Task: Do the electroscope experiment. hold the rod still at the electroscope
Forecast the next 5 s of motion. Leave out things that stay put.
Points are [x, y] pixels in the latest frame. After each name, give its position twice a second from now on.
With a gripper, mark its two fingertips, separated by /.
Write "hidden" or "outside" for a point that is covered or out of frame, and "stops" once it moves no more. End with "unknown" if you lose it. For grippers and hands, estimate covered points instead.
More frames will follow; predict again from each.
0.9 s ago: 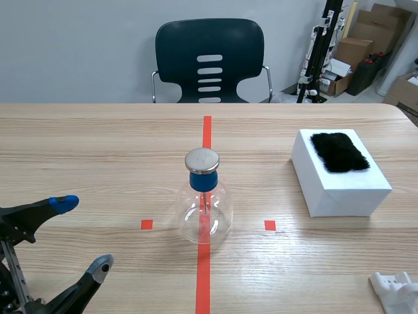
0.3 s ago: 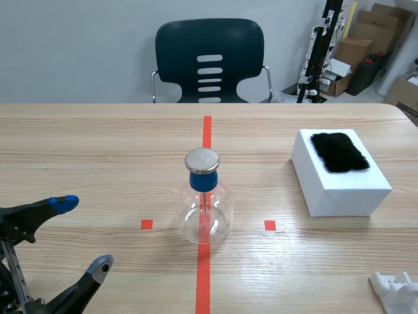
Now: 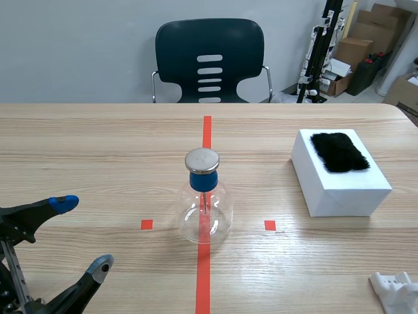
black rod: hidden [408, 54] [400, 65] [332, 79] [294, 91] [298, 98] [302, 106] stops
right gripper: outside outside outside outside [340, 63]/[339, 77] [339, 72]/[339, 85] [339, 80]/[339, 93] stops

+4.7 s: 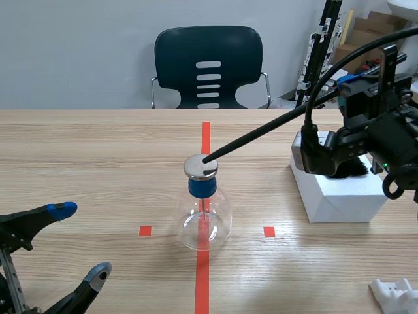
black rod: [304, 109] [303, 109] [303, 109] [302, 108] [351, 47] [398, 4] hidden hidden hidden hidden hidden
right gripper: [339, 82]/[339, 96] [338, 83]/[338, 96] [338, 83]/[338, 96] [338, 82]/[338, 95] [410, 22]/[408, 37] outside outside outside outside outside outside

